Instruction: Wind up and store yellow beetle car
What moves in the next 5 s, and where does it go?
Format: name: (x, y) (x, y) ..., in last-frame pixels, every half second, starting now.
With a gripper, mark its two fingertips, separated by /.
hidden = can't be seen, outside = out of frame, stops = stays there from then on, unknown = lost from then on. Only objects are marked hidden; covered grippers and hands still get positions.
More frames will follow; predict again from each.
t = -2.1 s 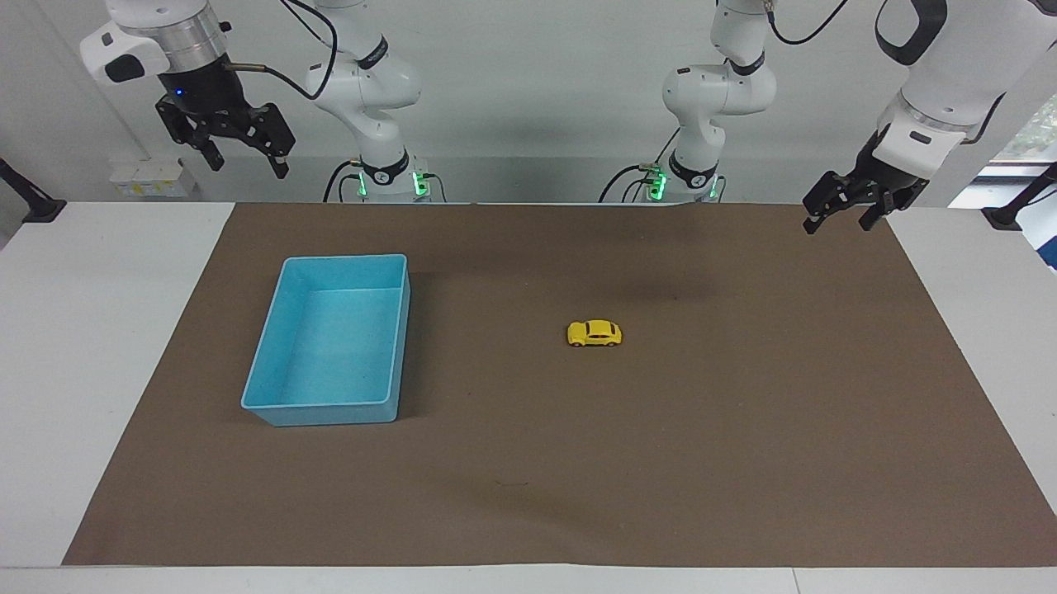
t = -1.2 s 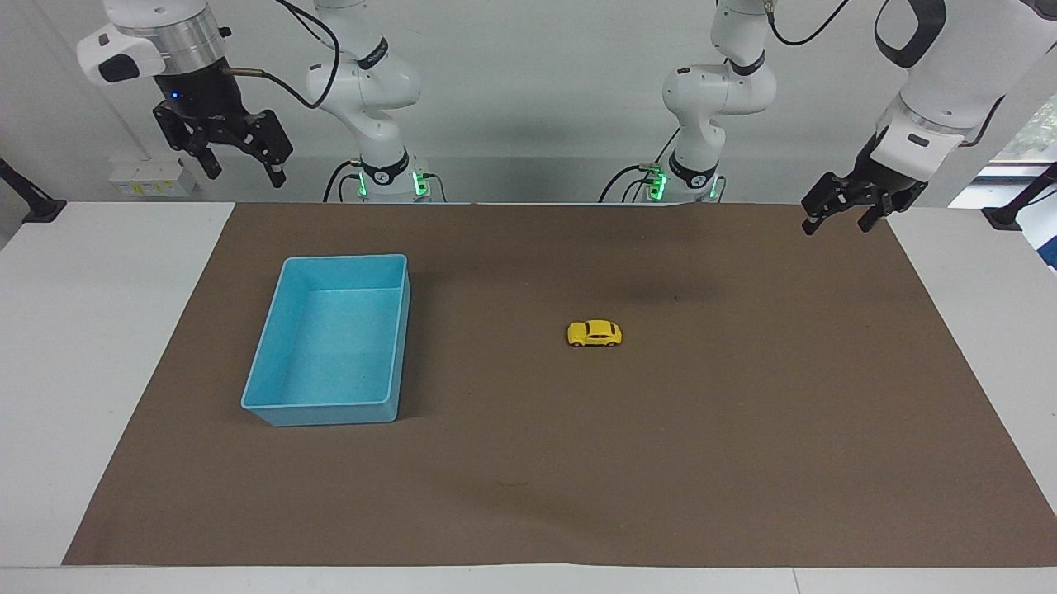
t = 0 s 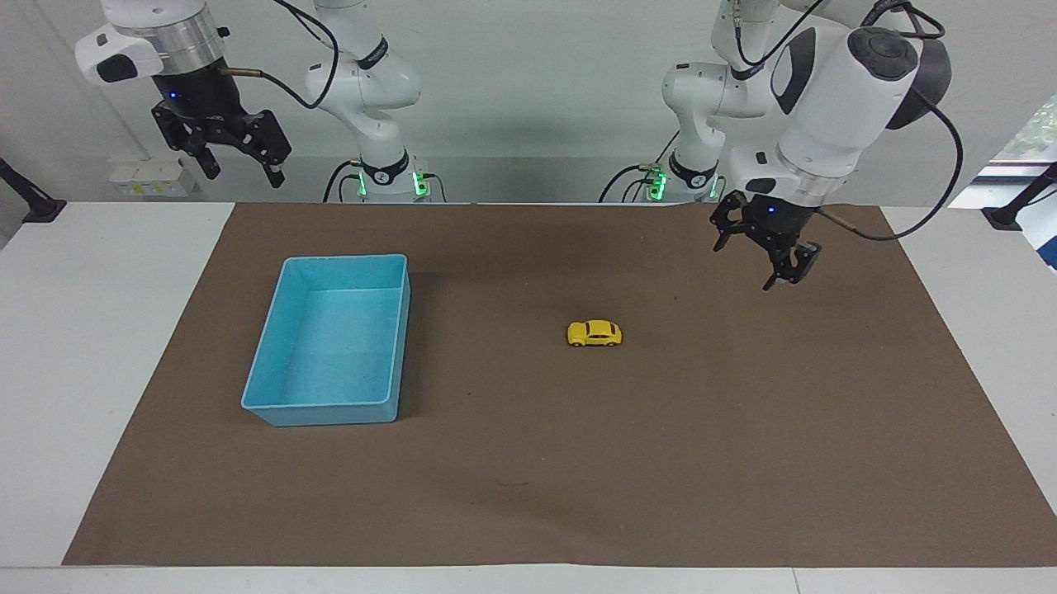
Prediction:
yellow beetle toy car: (595, 333) (595, 333) (595, 333) (595, 333) (595, 333) (594, 333) (595, 332) (602, 332) (619, 332) (637, 334) (660, 337)
robot's left gripper: (722, 251)/(768, 286) (665, 289)/(693, 329) (612, 309)/(629, 348) (600, 307)/(613, 344) (594, 305)/(605, 342) (590, 314)/(598, 337) (593, 321)/(599, 335) (603, 321)/(608, 336) (618, 322)/(623, 338) (638, 325)/(642, 340) (663, 328)/(667, 344)

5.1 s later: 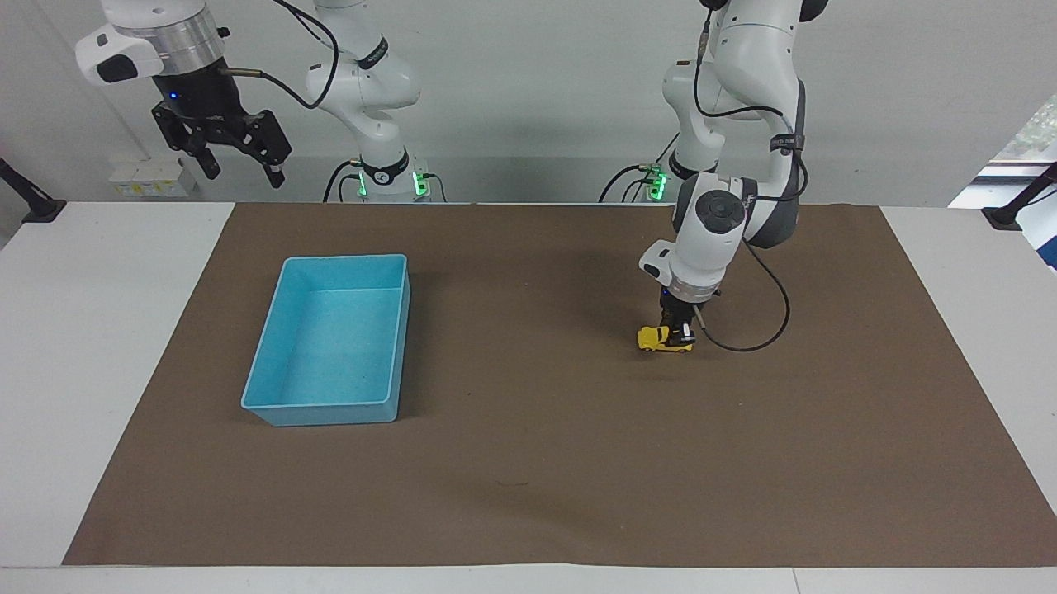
yellow beetle toy car: (666, 338) (680, 342) (636, 339) (502, 335) (435, 333) stops
robot's left gripper: (668, 329)/(672, 345) (692, 332)/(697, 349) (692, 312)/(708, 349) (709, 299)/(752, 327) (773, 285)/(827, 287) (821, 241)/(876, 239) (815, 238)/(870, 236) (816, 229)/(872, 227) stops
robot's right gripper: (216, 174)/(276, 183) (216, 174)/(276, 183) (216, 174)/(276, 183) (216, 174)/(276, 183) (216, 174)/(276, 183) (216, 174)/(276, 183) (223, 174)/(283, 182) (273, 181)/(338, 169) (329, 195)/(372, 160) (357, 239)/(374, 198) (408, 300)/(413, 259)

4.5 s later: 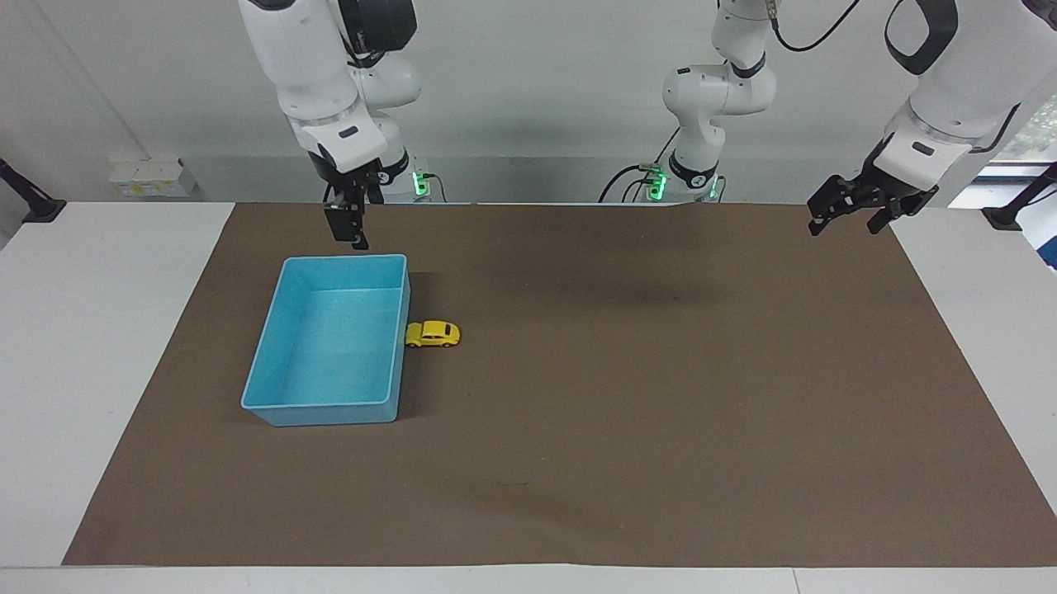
yellow beetle toy car: (433, 333) (433, 333) (433, 333) (433, 333) (433, 334) (433, 337) (440, 334) (431, 318) (381, 308) (341, 314) (344, 325)
robot's right gripper: (361, 246)/(376, 204) (411, 304)/(415, 263) (417, 323)/(420, 285) (427, 343)/(429, 306) (436, 348)/(437, 316) (436, 341)/(436, 326) (450, 338)/(450, 322) (443, 320)/(444, 302) (387, 312)/(389, 294) (337, 318)/(339, 300) (349, 329)/(350, 313)

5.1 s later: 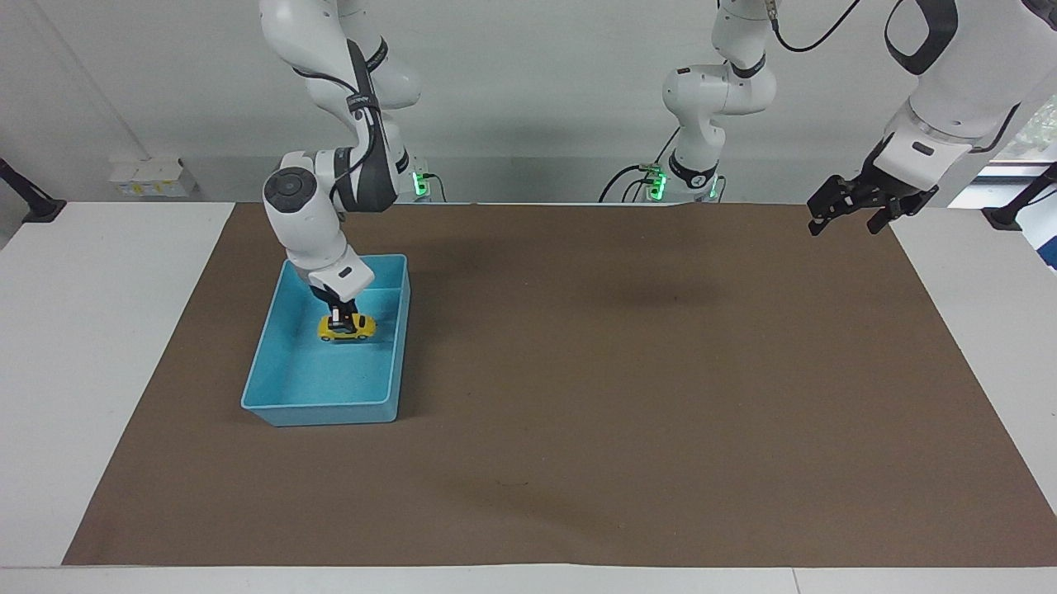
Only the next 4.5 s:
robot's right gripper: (350, 331)/(351, 314) (353, 334)/(354, 317) (351, 341)/(354, 303) (341, 319)/(356, 277) (302, 269)/(343, 233) (259, 227)/(321, 212) (252, 217)/(313, 213) (226, 213)/(289, 214) (232, 207)/(295, 209) (233, 205)/(296, 207)

